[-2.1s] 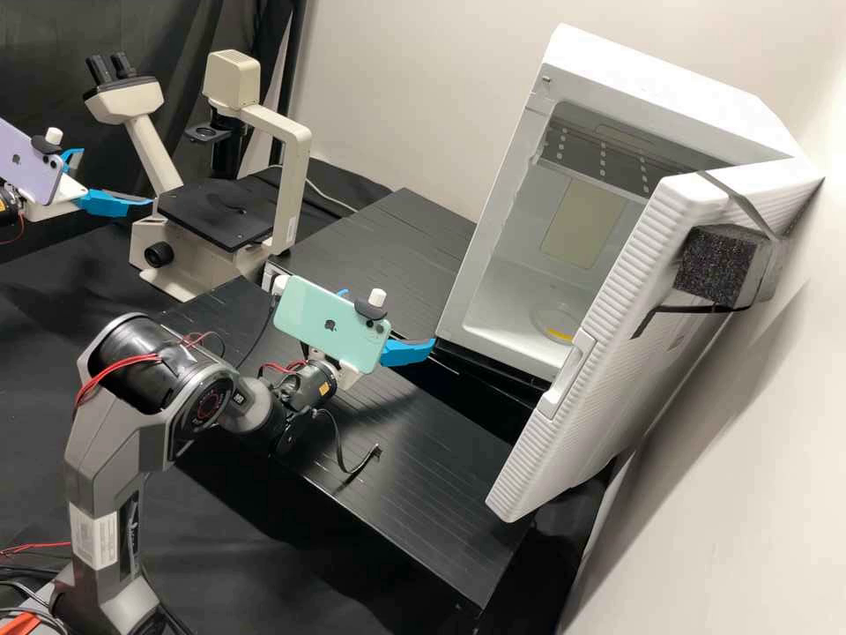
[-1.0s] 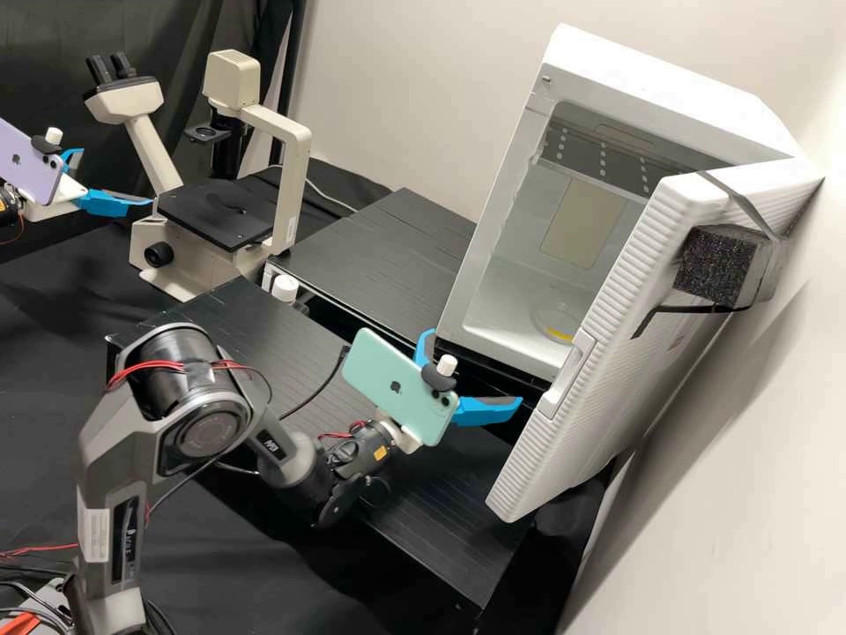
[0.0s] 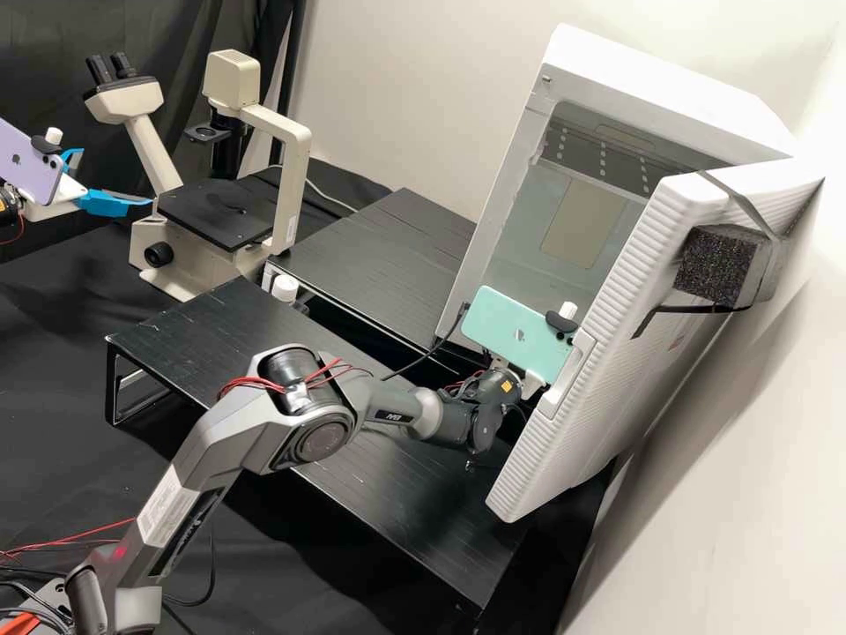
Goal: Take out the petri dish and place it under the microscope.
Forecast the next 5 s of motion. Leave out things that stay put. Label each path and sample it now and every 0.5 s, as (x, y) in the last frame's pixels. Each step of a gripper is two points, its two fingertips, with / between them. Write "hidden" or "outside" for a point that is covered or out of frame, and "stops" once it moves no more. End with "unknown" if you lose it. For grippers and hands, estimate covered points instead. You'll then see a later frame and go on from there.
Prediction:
robot's right gripper: (606, 363)/(517, 308) (609, 348)/(518, 305) (604, 352)/(516, 304) (606, 360)/(522, 307) (596, 351)/(513, 300) (600, 356)/(517, 304) (588, 344)/(536, 311) (589, 345)/(537, 312) (589, 345)/(537, 312) (589, 345)/(537, 312) (583, 346)/(529, 311)

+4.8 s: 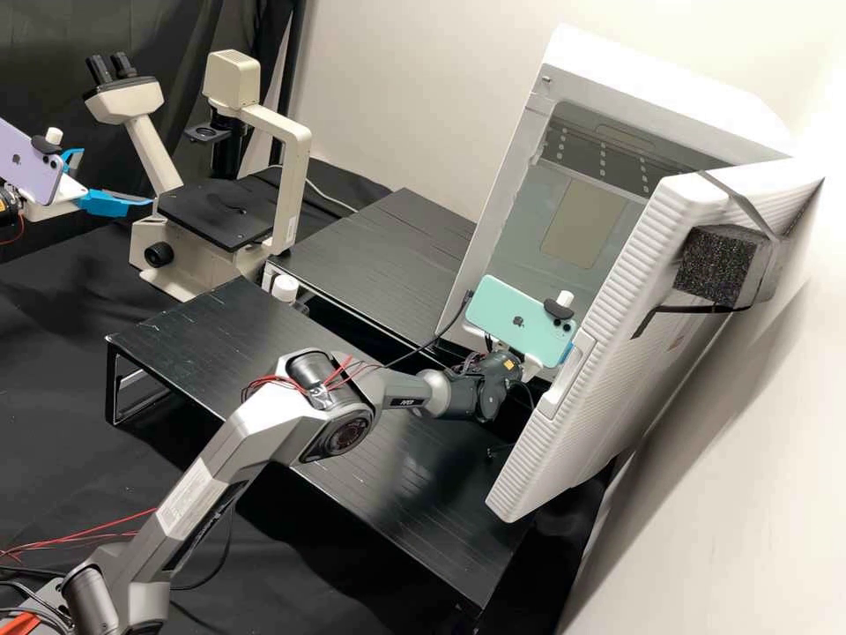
clear petri dish: hidden hidden (478, 329) (393, 281) (307, 233) (237, 196) (226, 202) (229, 200) stops
robot's right gripper: (584, 344)/(531, 311) (576, 358)/(522, 319) (513, 350)/(454, 309) (376, 264)/(306, 242) (289, 214)/(216, 198) (269, 201)/(205, 188) (258, 208)/(199, 198) (258, 212)/(203, 196) (261, 208)/(207, 192) (276, 217)/(191, 195) (265, 216)/(177, 197)

